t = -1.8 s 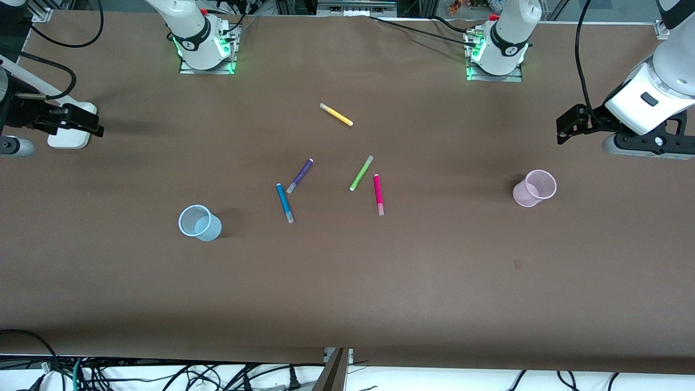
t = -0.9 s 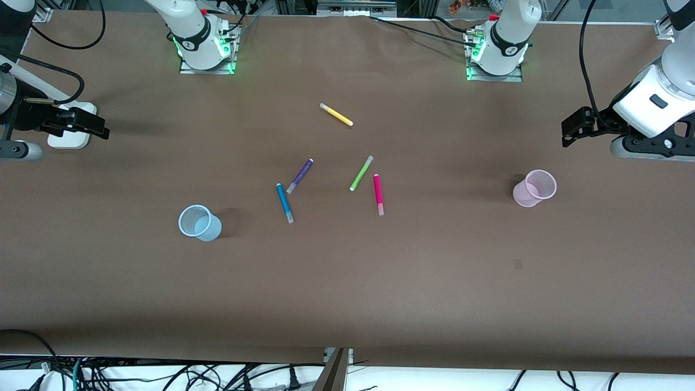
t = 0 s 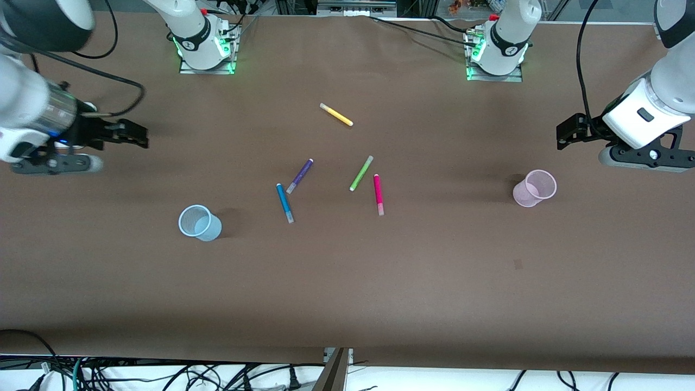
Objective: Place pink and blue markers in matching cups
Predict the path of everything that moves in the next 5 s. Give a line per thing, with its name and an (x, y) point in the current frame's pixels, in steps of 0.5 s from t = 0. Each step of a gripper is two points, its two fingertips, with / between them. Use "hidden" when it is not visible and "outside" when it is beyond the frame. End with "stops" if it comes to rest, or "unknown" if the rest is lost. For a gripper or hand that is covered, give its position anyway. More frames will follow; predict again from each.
robot's left gripper: (560, 145)/(605, 149) (560, 145)/(606, 149) (552, 141)/(597, 146) (510, 138)/(553, 143) (502, 138)/(545, 142) (504, 139)/(547, 143) (479, 142)/(521, 147) (411, 172)/(446, 176) (383, 191)/(414, 193) (374, 196)/(403, 197) (370, 196)/(397, 197)
robot's right gripper: (106, 147)/(147, 145) (155, 169)/(193, 164) (207, 187)/(242, 178) (236, 205)/(268, 195) (257, 221)/(286, 211) (269, 224)/(296, 213) (276, 223)/(297, 215) (277, 223)/(296, 215) (284, 221)/(289, 219) (267, 237)/(271, 234) (249, 239)/(254, 235)

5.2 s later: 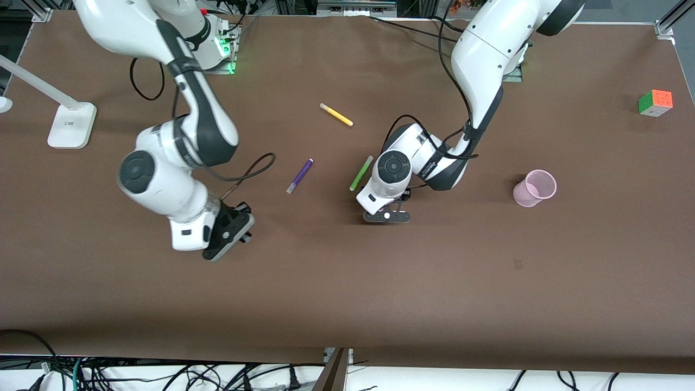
pink marker: hidden hidden hidden hidden hidden (529, 192) (538, 191) (542, 189) (540, 189) (533, 189) (533, 189)
robot's left gripper: (372, 198)/(394, 198) (376, 199)/(386, 200) (395, 195)/(401, 195) (470, 178)/(477, 180) (511, 183)/(517, 188) (521, 191)/(524, 197) (528, 188)/(529, 194) (535, 187)/(536, 193) (530, 186)/(531, 194) (540, 177)/(543, 205) (574, 177)/(588, 207)
robot's right gripper: (242, 240)/(246, 235) (226, 236)/(228, 231) (212, 232)/(214, 226) (211, 233)/(212, 227) (212, 230)/(212, 224) (208, 224)/(209, 218) (201, 235)/(206, 209) (162, 222)/(179, 197) (114, 194)/(145, 182) (89, 153)/(128, 148) (67, 130)/(110, 126)

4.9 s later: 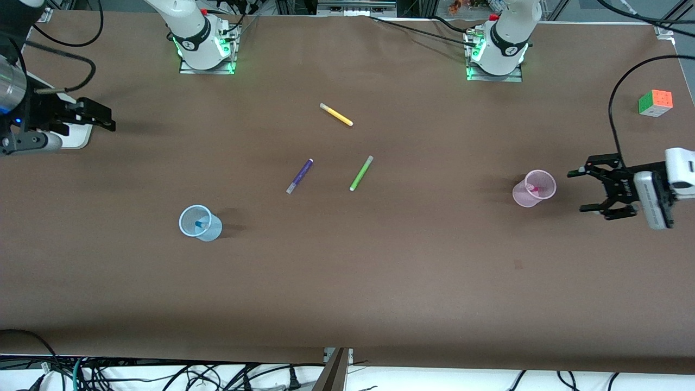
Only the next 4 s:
robot's left gripper: (569, 176)/(580, 208) (587, 170)/(618, 192) (538, 154)/(580, 158) (528, 140)/(570, 143) (534, 135)/(576, 137) (551, 136)/(593, 141) (559, 135)/(602, 143) (566, 142)/(609, 149) (588, 152)/(633, 157)

